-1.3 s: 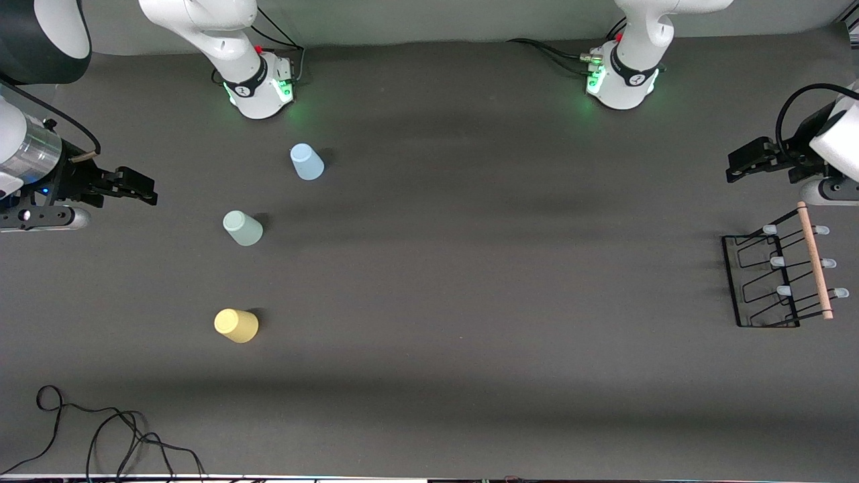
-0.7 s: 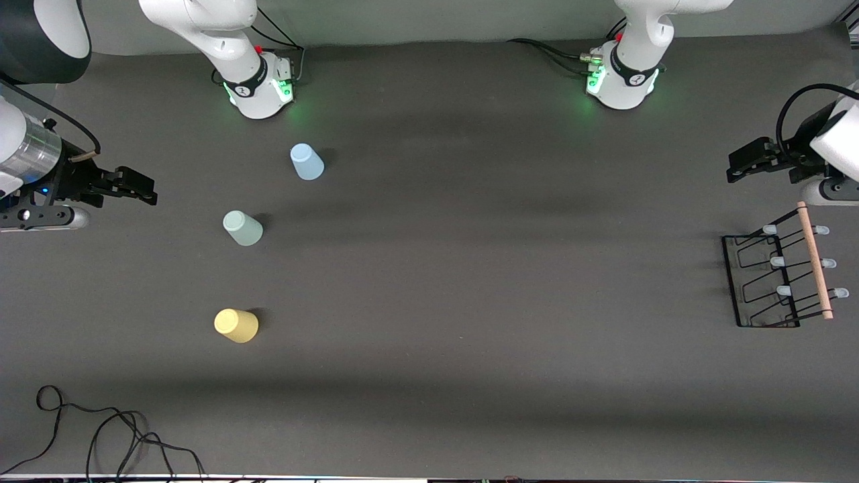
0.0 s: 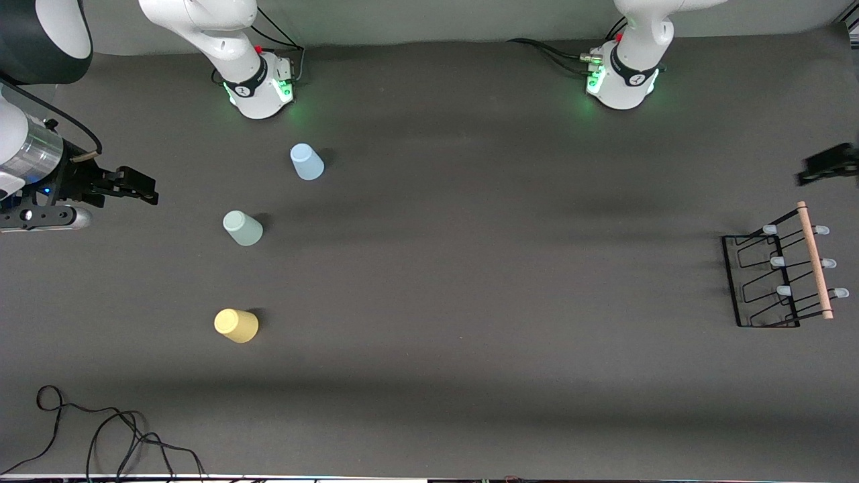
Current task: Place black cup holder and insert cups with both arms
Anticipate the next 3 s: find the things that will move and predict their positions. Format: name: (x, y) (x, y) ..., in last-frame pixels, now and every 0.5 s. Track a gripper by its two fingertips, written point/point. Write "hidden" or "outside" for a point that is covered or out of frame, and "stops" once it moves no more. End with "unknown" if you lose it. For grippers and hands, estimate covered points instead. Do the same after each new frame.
robot's left gripper: (806, 180)/outside outside (830, 198)/outside (790, 227)/(836, 233) (788, 238)/(827, 244) (797, 249)/(816, 251) (811, 247)/(819, 248)

